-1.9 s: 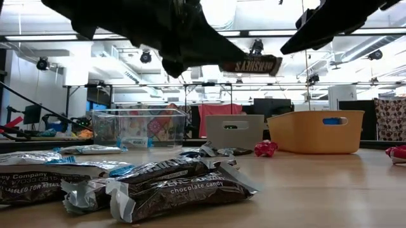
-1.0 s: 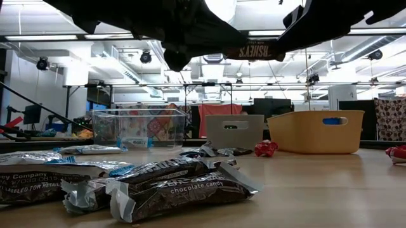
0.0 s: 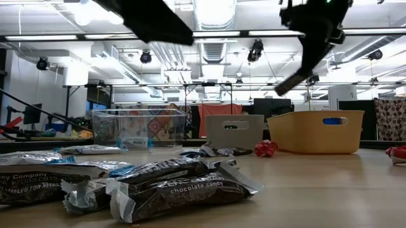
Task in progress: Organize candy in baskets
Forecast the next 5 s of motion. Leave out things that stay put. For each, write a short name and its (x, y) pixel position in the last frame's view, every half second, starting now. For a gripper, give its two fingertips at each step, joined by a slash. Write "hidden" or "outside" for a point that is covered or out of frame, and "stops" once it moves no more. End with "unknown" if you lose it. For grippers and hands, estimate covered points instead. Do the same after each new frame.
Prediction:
brown Hershey's chocolate bar: (292, 82) (299, 89) (306, 97) (307, 102) (297, 106) (300, 108) hidden hidden hidden hidden hidden
robot's left gripper: (192, 40)/(191, 36) (187, 21)/(185, 19) (185, 35)/(185, 33) (186, 34)/(187, 31) (178, 36)/(177, 32) (178, 33)/(176, 27) (153, 63)/(150, 60) (145, 62)/(142, 59) (131, 64)/(130, 60) (101, 85)/(100, 80) (120, 94)/(118, 91)
robot's right gripper: (305, 74)/(305, 74) (319, 90)/(319, 90) (306, 89)/(306, 89) (330, 88)/(330, 88) (306, 95)/(306, 95) (307, 104)/(307, 104) (310, 110)/(310, 110) (309, 110)/(311, 110) (294, 98)/(300, 98) (281, 87)/(285, 87) (281, 68)/(278, 71)

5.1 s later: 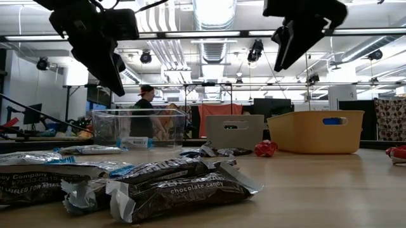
red wrapped candy: (266, 149) (266, 149) (266, 149) (265, 149) (265, 149) (242, 107) (226, 91) (228, 103) hidden hidden hidden
robot's left gripper: (121, 94)/(119, 92) (127, 83)/(126, 81) (128, 72)/(128, 71) (129, 72)/(129, 71) (129, 72)/(129, 71) (128, 75)/(128, 74) (126, 76)/(126, 76) (126, 77)/(126, 77) (124, 80)/(125, 80) (125, 80)/(125, 79) (120, 85)/(121, 84)
robot's right gripper: (284, 67)/(278, 70) (279, 86)/(268, 85) (278, 124)/(265, 120) (274, 143)/(262, 136) (272, 151)/(268, 149) (244, 110)/(243, 110) (229, 96)/(229, 95) (226, 103)/(226, 103) (224, 105)/(224, 104) (224, 103)/(226, 103) (229, 76)/(231, 77)

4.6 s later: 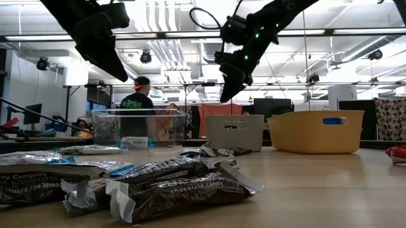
robot's left gripper: (125, 80)/(126, 79) (118, 87)/(119, 85) (104, 102)/(103, 100) (106, 124)/(106, 125) (105, 134)/(106, 136) (104, 136)/(105, 140) (103, 140)/(104, 143) (99, 145)/(99, 150) (97, 148)/(98, 151) (96, 151)/(96, 153) (100, 148)/(100, 148)
robot's right gripper: (224, 100)/(226, 99) (230, 69)/(231, 70) (237, 44)/(237, 47) (243, 55)/(242, 57) (242, 57)/(241, 60) (243, 62)/(242, 65) stops

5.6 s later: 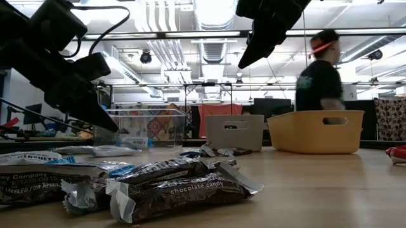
white and blue candy bar: (116, 151) (116, 151) (116, 151) (117, 151) (118, 141) (130, 84) (130, 77) (129, 105) (129, 114) (131, 138) (131, 143)
robot's left gripper: (116, 130)/(116, 130) (118, 134)/(117, 134) (117, 154)/(117, 158) (118, 162)/(118, 164) (127, 142)/(127, 142) (142, 85)/(143, 82) (143, 77)/(146, 77) (134, 103)/(137, 104) (134, 112)/(137, 113) (134, 111)/(139, 113) (149, 94)/(154, 94)

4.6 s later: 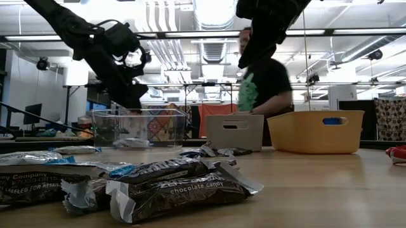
robot's left gripper: (133, 110)/(139, 112) (153, 88)/(158, 87) (162, 68)/(164, 65) (163, 68)/(164, 65) (162, 69)/(164, 66) (172, 84)/(173, 79) (174, 123)/(170, 125) (189, 130)/(185, 134) (199, 128)/(203, 127) (213, 150)/(220, 152) (208, 153)/(212, 155)
robot's right gripper: (242, 63)/(242, 66) (245, 61)/(246, 65) (277, 72)/(279, 76) (342, 70)/(344, 73) outside outside (405, 41)/(399, 56) (376, 67)/(373, 77) (366, 68)/(363, 79) (361, 69)/(358, 79) (354, 69)/(352, 79)

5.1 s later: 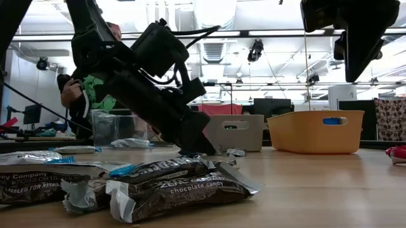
brown Hershey's chocolate bar: (212, 151) (214, 142) (217, 133) (219, 138) (220, 146) (222, 154) (232, 132) (243, 104) (255, 75) (283, 88) (308, 106)
robot's left gripper: (209, 153)/(211, 154) (214, 136)/(214, 136) (219, 106)/(219, 106) (218, 110)/(218, 110) (201, 102)/(201, 102) (170, 75)/(170, 75) stops
robot's right gripper: (354, 69)/(351, 78) (329, 66)/(328, 74) (276, 67)/(275, 69) (252, 102)/(252, 101) (221, 119)/(227, 116) (214, 146)/(224, 143) (221, 150)/(223, 150) (215, 121)/(215, 121) (247, 67)/(247, 67) (299, 97)/(300, 97) (302, 103)/(305, 102)

